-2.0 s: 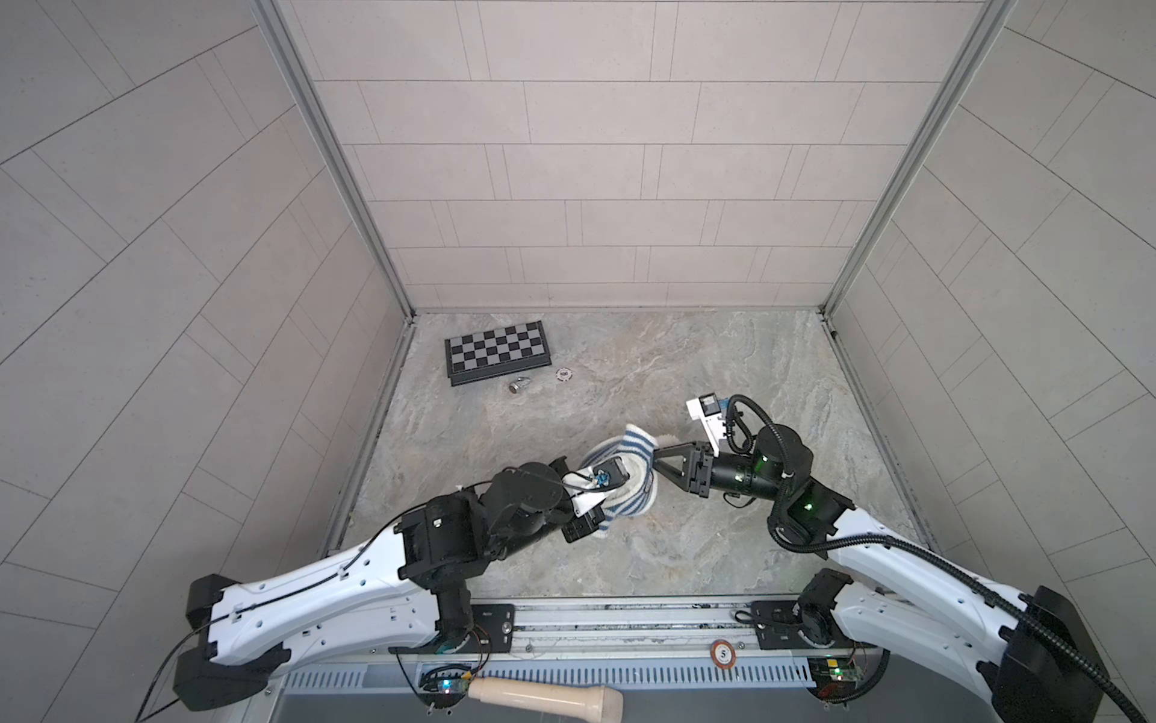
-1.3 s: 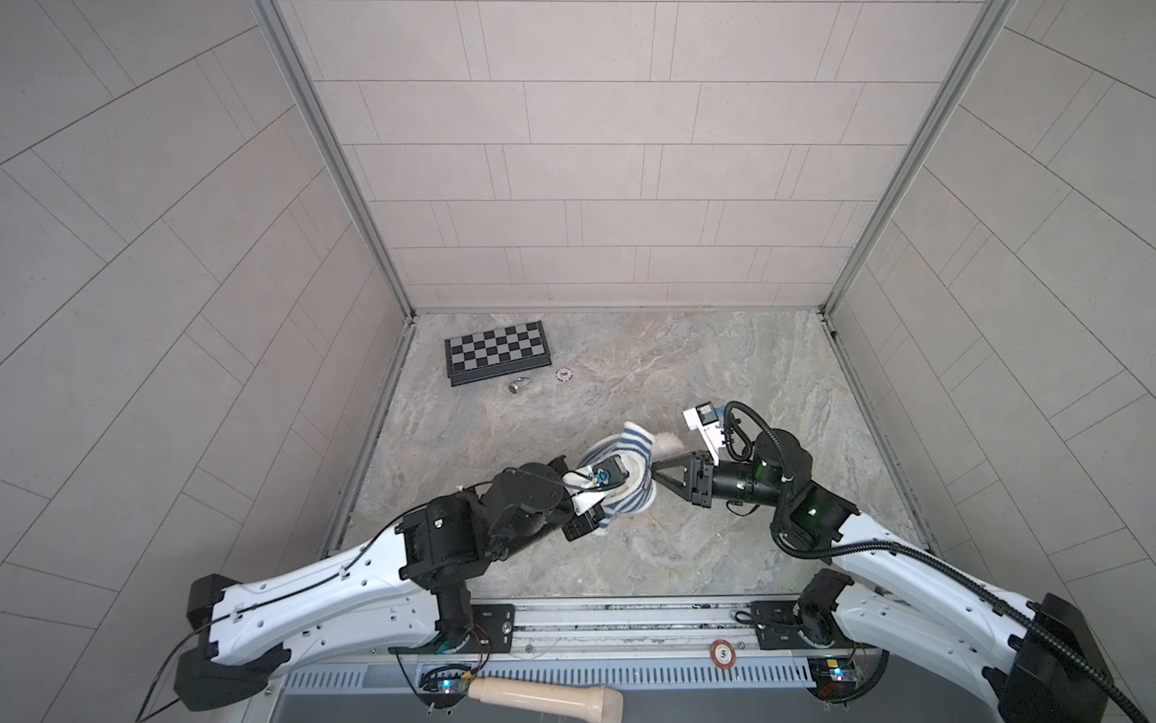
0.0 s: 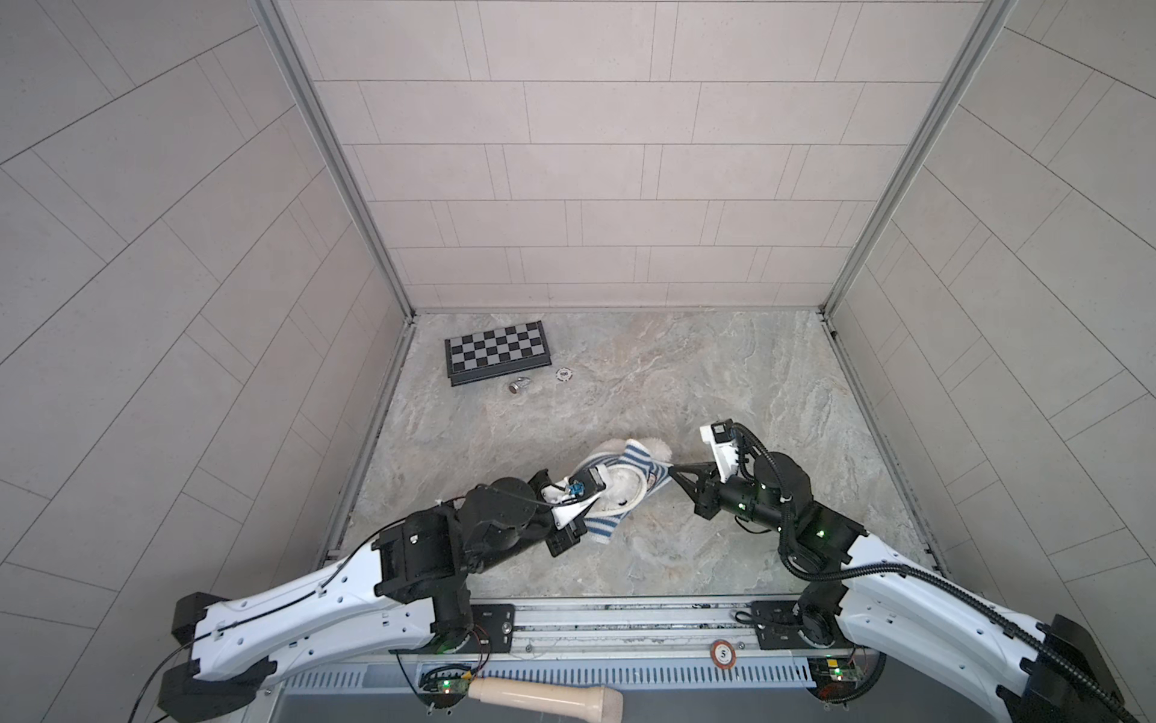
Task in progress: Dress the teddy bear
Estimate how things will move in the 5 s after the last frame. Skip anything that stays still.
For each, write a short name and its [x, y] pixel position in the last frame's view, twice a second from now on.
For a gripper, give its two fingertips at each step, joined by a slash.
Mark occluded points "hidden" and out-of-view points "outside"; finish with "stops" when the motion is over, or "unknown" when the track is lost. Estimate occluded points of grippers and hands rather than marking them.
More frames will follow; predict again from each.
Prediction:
white teddy bear: [627, 475] [629, 481] [635, 465] [623, 428] [644, 419] [645, 419] [638, 423] [624, 433] [623, 436] [630, 431] [638, 437]
blue and white striped sweater: [627, 484] [630, 492] [630, 477] [618, 440] [637, 434] [638, 436] [629, 439] [623, 448] [629, 445] [638, 440] [649, 444]
left gripper: [603, 488]/[605, 495] [603, 497]/[605, 502] [607, 478]/[609, 483] [588, 445]/[593, 449] [603, 439]/[607, 442] [607, 437]/[610, 441] [602, 438]/[606, 442] [600, 442]/[603, 445] [602, 441]/[606, 444] [608, 435]/[612, 438] [606, 444]/[609, 448]
right gripper: [668, 466]/[668, 472] [674, 465]/[674, 470] [669, 463]/[666, 472] [688, 451]/[678, 471] [669, 450]/[662, 467] [657, 465]/[654, 471] [649, 484]/[645, 489] [640, 500]/[636, 506] [653, 491]/[650, 496] [667, 481]/[663, 486] [683, 475]/[679, 478]

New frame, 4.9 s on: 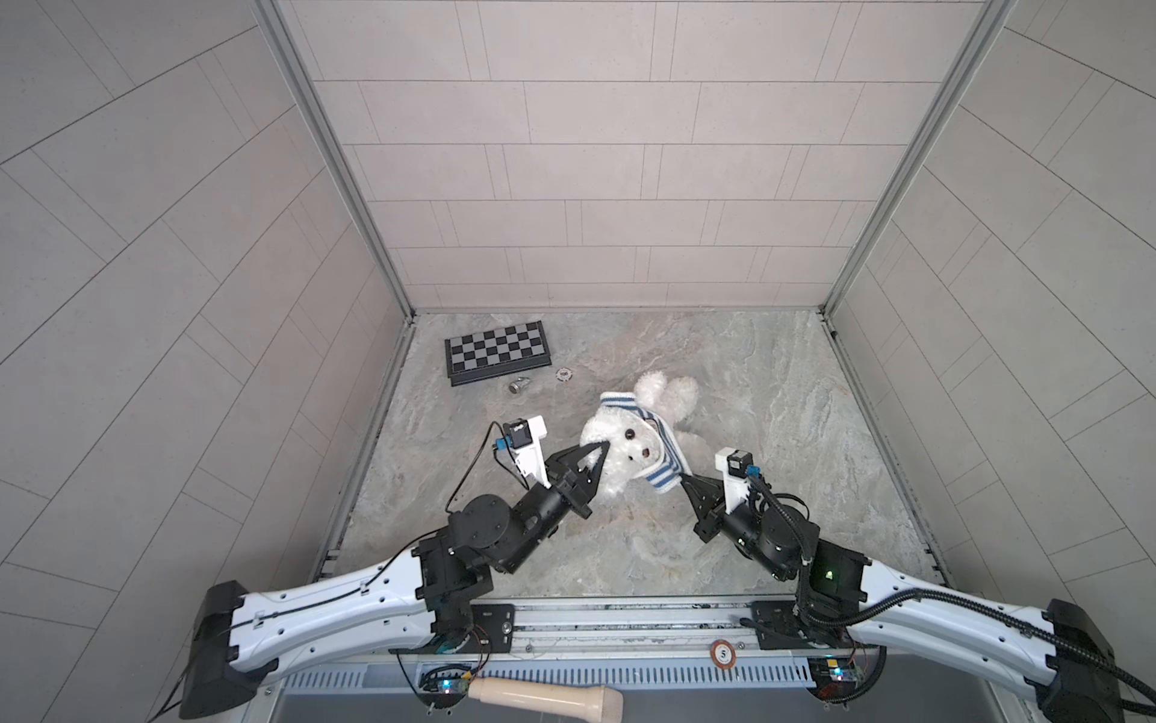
white teddy bear: [638, 434] [641, 448] [650, 471] [643, 481] [643, 481] [643, 483] [631, 478] [627, 485] [625, 495] [622, 504] [621, 508]
blue and white striped sweater: [648, 441] [652, 454] [653, 470] [645, 472] [645, 473] [665, 470] [663, 473] [656, 480] [647, 487] [639, 498] [636, 502]
left gripper: [607, 439]/[610, 443] [601, 465]/[603, 470] [612, 483]/[612, 489] [614, 490]/[614, 495] [614, 491]/[614, 497] [607, 492]/[607, 497] [586, 487]/[587, 493] [591, 492]/[592, 498] [603, 500]/[604, 507] [613, 505]/[613, 513] [614, 508]/[614, 515]
right gripper: [683, 474]/[679, 477] [683, 479]/[679, 483] [699, 473]/[690, 494] [677, 470]/[672, 482] [671, 473]/[669, 480] [706, 454]/[704, 459] [705, 463]/[703, 468] [688, 460]/[686, 481] [668, 455]/[666, 496] [648, 453]/[647, 507] [639, 459]/[639, 511]

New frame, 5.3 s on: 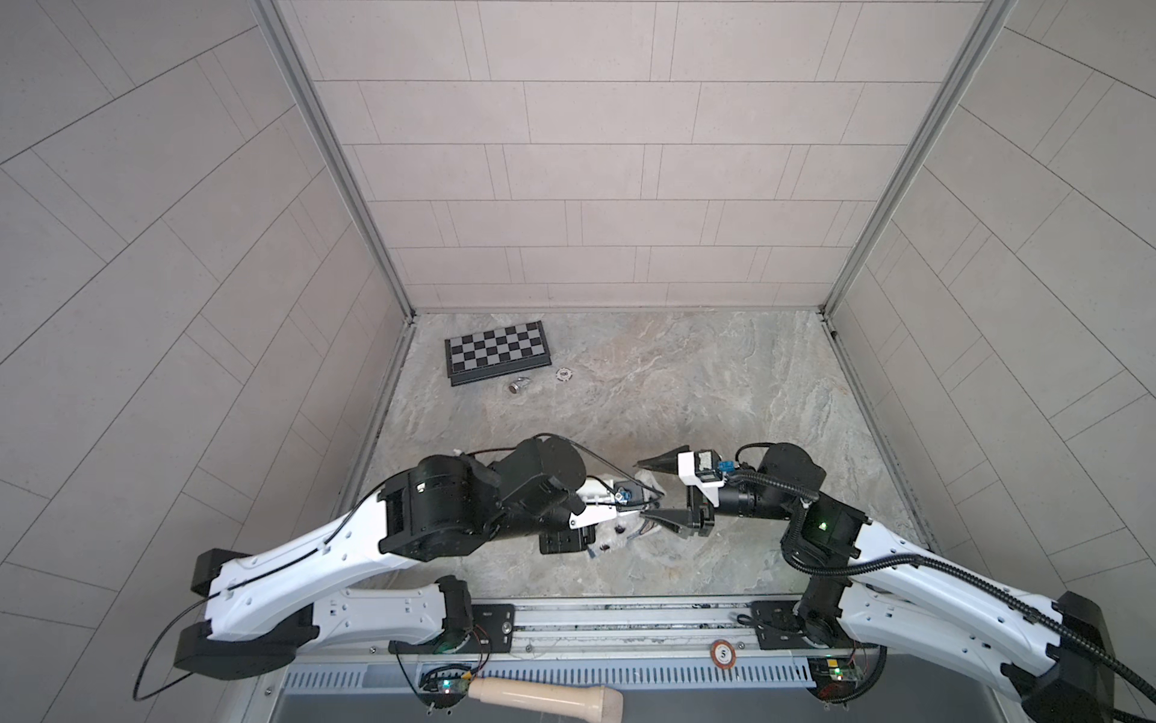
white teddy bear: [620, 510] [618, 511] [618, 513] [620, 510] [622, 507] [624, 502] [628, 490] [634, 470] stops
blue and white striped sweater: [634, 504] [633, 506] [632, 510] [634, 510] [636, 510] [639, 509] [642, 504] [645, 491] stops
left gripper: [614, 510]/[614, 517] [614, 513]/[614, 520] [612, 517]/[612, 524] [612, 511]/[612, 522] [611, 505]/[612, 520] [603, 488]/[612, 521] [561, 461]/[587, 495] [552, 458]/[574, 467] [575, 460]/[587, 469] [599, 466]/[603, 479] [606, 463]/[612, 478]
right gripper: [636, 463]/[639, 513] [634, 467]/[638, 518] [632, 472]/[636, 524] [635, 476]/[638, 516] [639, 481]/[641, 509] [644, 482]/[644, 501] [661, 469]/[651, 485] [672, 450]/[658, 462] [676, 443]/[661, 456] [679, 447]/[663, 462] [680, 450]/[665, 467]

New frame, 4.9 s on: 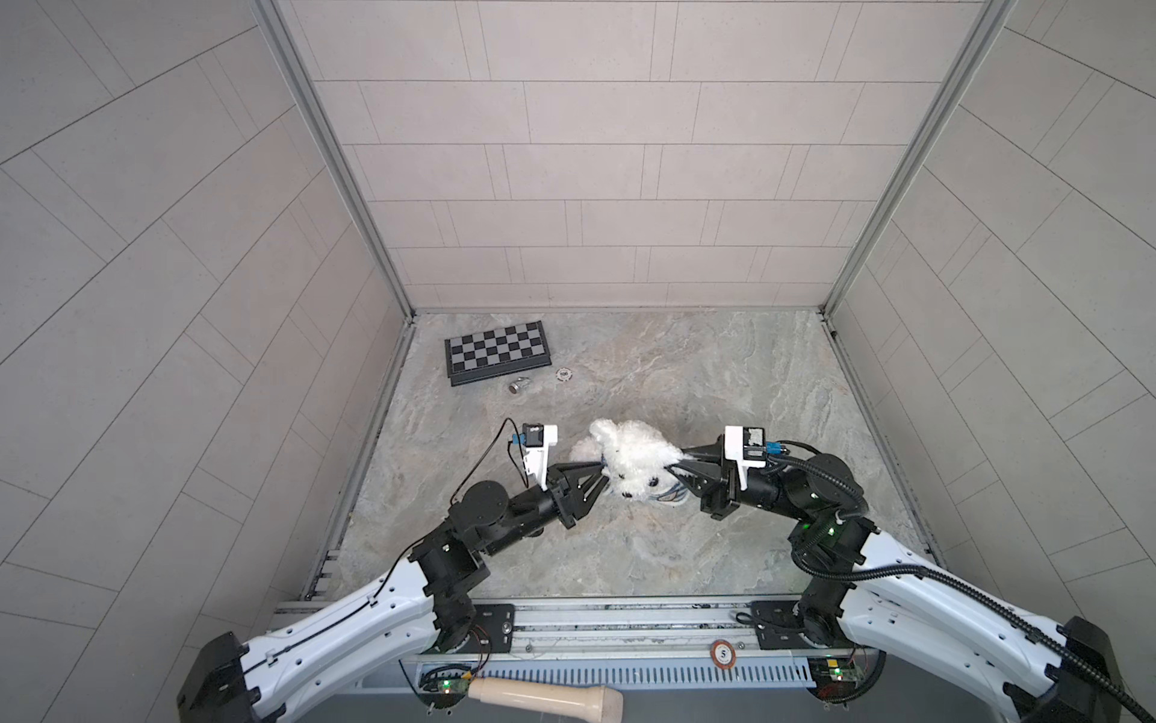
white teddy bear: [634, 461] [638, 463] [640, 462] [645, 467] [648, 473] [650, 476] [651, 477] [653, 477] [650, 476] [645, 481] [642, 489]
blue and white striped sweater: [647, 483] [652, 483] [646, 482] [638, 484] [632, 487] [633, 490] [634, 493] [641, 496] [643, 493] [647, 498] [648, 506]
left gripper: [605, 463]/[610, 477] [612, 465]/[618, 479] [604, 461]/[607, 472] [584, 462]/[588, 465] [571, 468]/[574, 472] [570, 475]/[573, 479] [572, 478]/[573, 482] [581, 483]/[583, 488] [551, 466]/[574, 478] [581, 456]/[605, 487] [616, 453]/[634, 495]
right gripper: [679, 450]/[665, 466] [681, 452]/[665, 470] [688, 451]/[671, 468] [695, 452]/[679, 466] [701, 456]/[685, 471] [704, 457]/[687, 474] [708, 457]/[691, 474] [710, 456]/[695, 472] [699, 454]/[683, 470] [682, 456]/[668, 473] [670, 461]/[658, 480]

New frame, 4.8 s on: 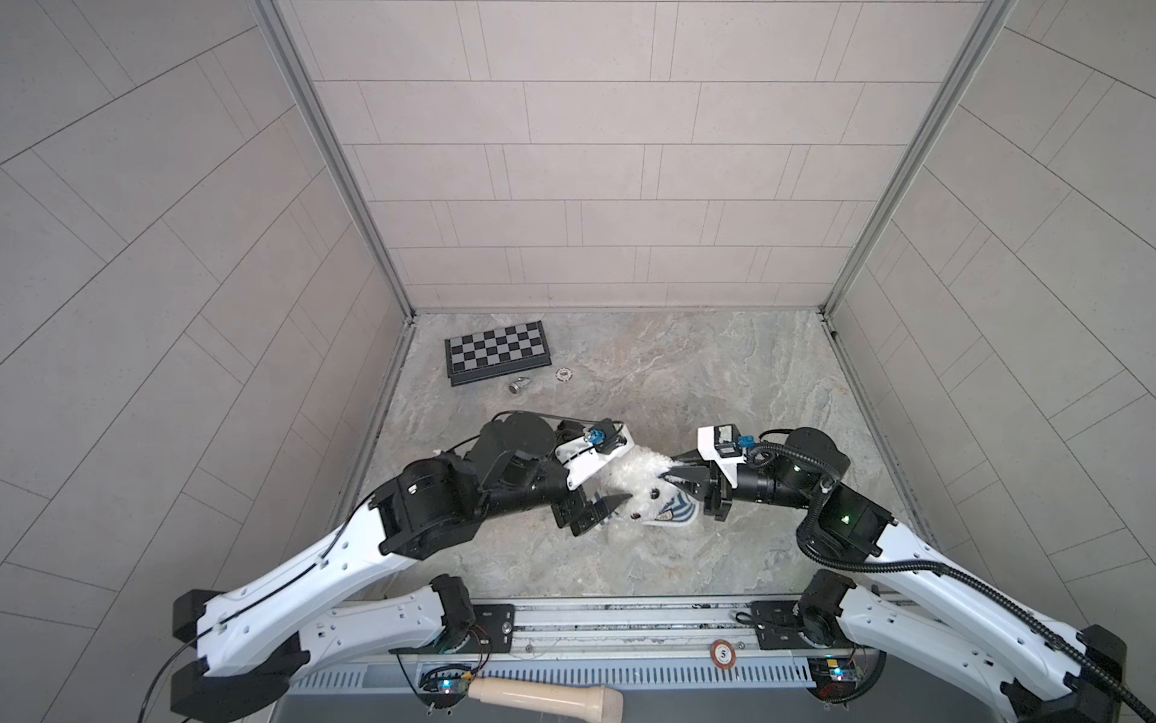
white teddy bear: [643, 484] [641, 495] [639, 495] [627, 486] [620, 469] [621, 465] [619, 465] [616, 466] [618, 474] [592, 434] [603, 474]
blue and white striped sweater: [650, 502] [645, 512] [645, 510] [637, 496] [640, 463] [643, 457] [644, 457] [645, 457] [648, 470] [609, 416] [630, 465]
left gripper: [610, 452]/[630, 495] [623, 455]/[639, 493] [632, 475]/[636, 490] [607, 480]/[609, 487] [585, 478]/[587, 484] [583, 475]/[585, 481] [579, 476]/[581, 482] [574, 477]/[576, 483] [573, 477]/[574, 483] [546, 465]/[549, 468] [564, 483]/[566, 488]
right gripper: [672, 457]/[659, 475] [667, 466]/[656, 486] [663, 470]/[654, 488] [670, 446]/[660, 474] [695, 440]/[681, 454] [677, 450]/[672, 457] [677, 446]/[674, 453] [677, 443]/[676, 448] [695, 457]/[694, 463] [706, 461]/[704, 466] [682, 458]/[677, 466]

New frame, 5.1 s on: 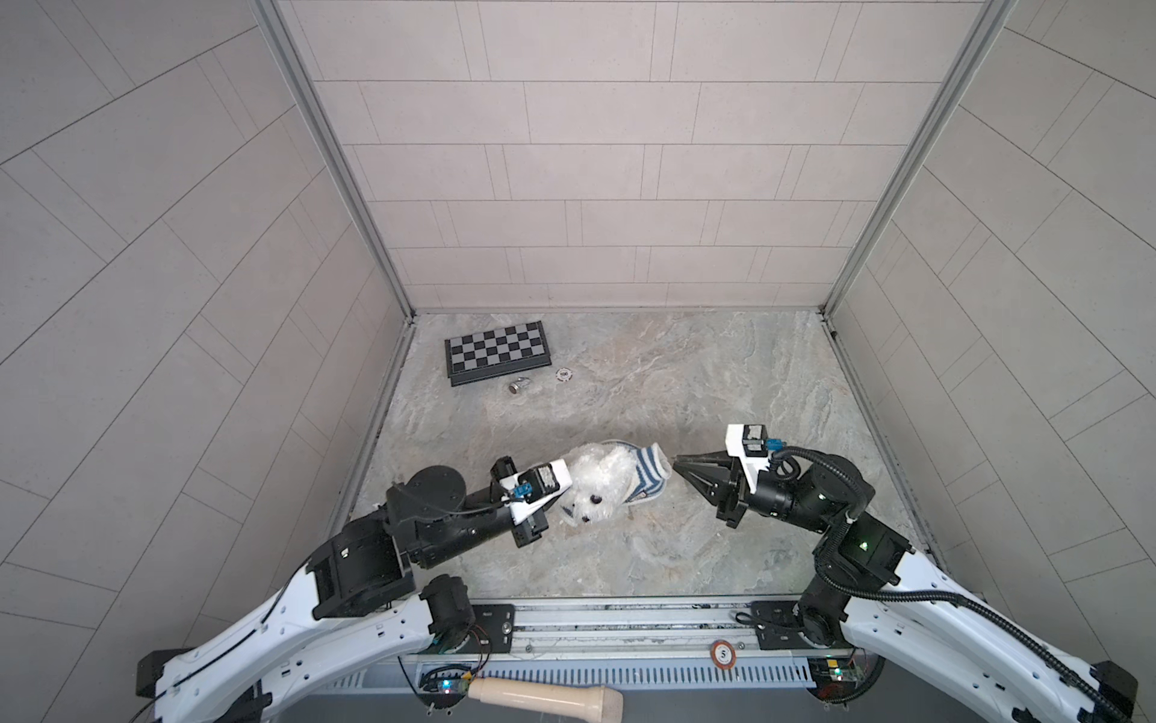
white teddy bear: [605, 483] [605, 499] [607, 504] [609, 509] [610, 513] [638, 493] [673, 461] [685, 451] stops
blue and white striped sweater: [634, 475] [629, 497] [619, 509] [609, 522] [602, 531] [627, 508] [650, 476] stops
left gripper: [567, 486]/[569, 492] [571, 495]/[573, 501] [581, 497]/[584, 503] [591, 499]/[595, 506] [599, 501]/[603, 508] [561, 479]/[577, 501] [560, 465]/[580, 497] [587, 466]/[597, 493] [599, 465]/[602, 483] [599, 473]/[601, 480] [591, 479]/[592, 484]
right gripper: [677, 457]/[672, 466] [667, 463]/[659, 490] [656, 473]/[647, 508] [645, 483]/[635, 526] [639, 493]/[628, 539] [680, 484]/[669, 510] [717, 463]/[707, 479] [729, 459]/[719, 475] [733, 464]/[724, 480] stops

